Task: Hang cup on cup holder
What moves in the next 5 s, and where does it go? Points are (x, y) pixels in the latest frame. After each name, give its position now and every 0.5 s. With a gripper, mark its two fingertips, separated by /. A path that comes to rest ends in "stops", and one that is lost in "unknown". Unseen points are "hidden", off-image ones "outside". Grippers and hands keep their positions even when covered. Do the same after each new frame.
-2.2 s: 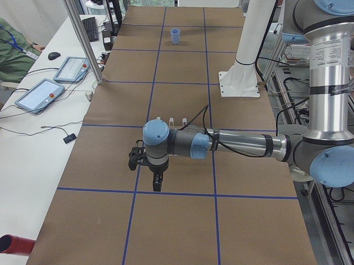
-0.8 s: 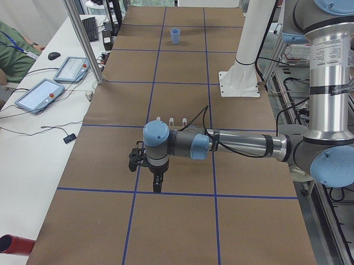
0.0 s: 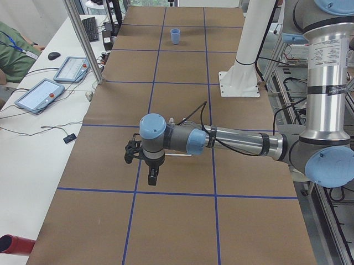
light blue cup: (175, 36) (175, 36) (175, 36) (175, 36) (175, 36) (175, 36) (175, 36) (175, 36) (172, 33) (170, 30) (172, 28)
robot's left gripper: (154, 183)/(157, 164) (154, 183)/(158, 165) (153, 182)/(157, 164) (153, 183)/(157, 164) (154, 182)/(157, 164) (154, 182)/(157, 163) (153, 182)/(157, 163) (153, 180)/(156, 161) (141, 167)/(147, 150) (130, 139)/(137, 121) (138, 109)/(145, 91)
robot's right gripper: (173, 9)/(171, 4) (171, 22)/(169, 18) (172, 30)/(170, 26) (173, 31)/(171, 27) (175, 33)/(173, 30) (176, 35)/(174, 32) (176, 35)/(176, 34) (176, 34)/(175, 34) (169, 33)/(169, 33) (167, 30)/(167, 30) (172, 29)/(172, 29)

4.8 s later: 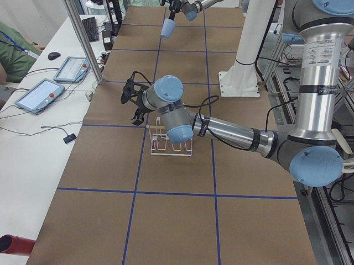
light blue cup: (168, 29) (177, 28) (187, 27) (191, 26) (193, 24) stops
robot's left gripper: (133, 119)/(140, 101) (146, 95)/(153, 78) (156, 66)/(160, 47) (169, 47)/(170, 28) (181, 40)/(179, 23) (187, 38)/(185, 21) (194, 34)/(191, 18) (196, 34)/(193, 18) (196, 32)/(193, 18) stops
robot's right gripper: (170, 29)/(170, 30) (177, 30)/(177, 30) (187, 32)/(187, 32) (192, 29)/(192, 30) (194, 27)/(193, 28) (194, 26)/(193, 27) (193, 27)/(193, 27) (194, 28)/(194, 28) (194, 28)/(194, 28) (195, 19)/(193, 28) (193, 18)/(191, 28)

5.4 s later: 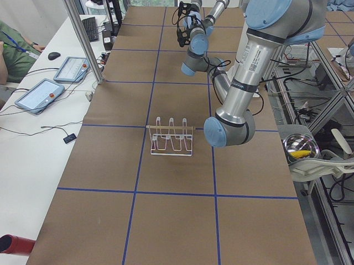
light blue cup: (193, 23) hidden hidden hidden (148, 76) (148, 86) (147, 103) (151, 107) (154, 111) (155, 115) (156, 118)
robot's left gripper: (196, 31)/(194, 19) (189, 31)/(187, 19) (171, 40)/(170, 27) (158, 62)/(157, 49) (151, 74)/(152, 62) (146, 89)/(148, 79) (145, 103)/(149, 94) (150, 107)/(154, 99) (152, 110)/(156, 102) (153, 112)/(157, 105) (153, 117)/(157, 110)
robot's right gripper: (191, 18)/(188, 30) (186, 17)/(183, 30) (167, 17)/(165, 24) (156, 18)/(156, 18) (159, 18)/(158, 14) (165, 18)/(164, 13) (170, 19)/(169, 14) stops

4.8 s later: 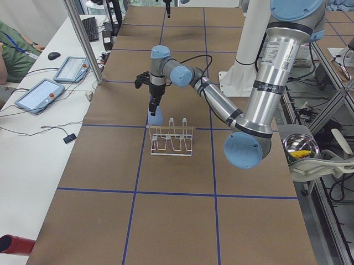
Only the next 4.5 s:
light blue cup: (155, 116) (158, 120) (160, 123) (161, 125) stops
robot's left gripper: (153, 115)/(157, 108) (155, 118)/(158, 111) (155, 120)/(160, 111) (152, 119)/(158, 109) (141, 137)/(149, 125) (135, 174)/(143, 157) (141, 189)/(148, 170) (145, 195)/(151, 176) stops
robot's right gripper: (171, 20)/(170, 14) (171, 20)/(170, 14) (171, 20)/(171, 15) (171, 20)/(170, 14) (173, 17)/(173, 11) (174, 11)/(175, 6) (177, 7)/(178, 3) stops

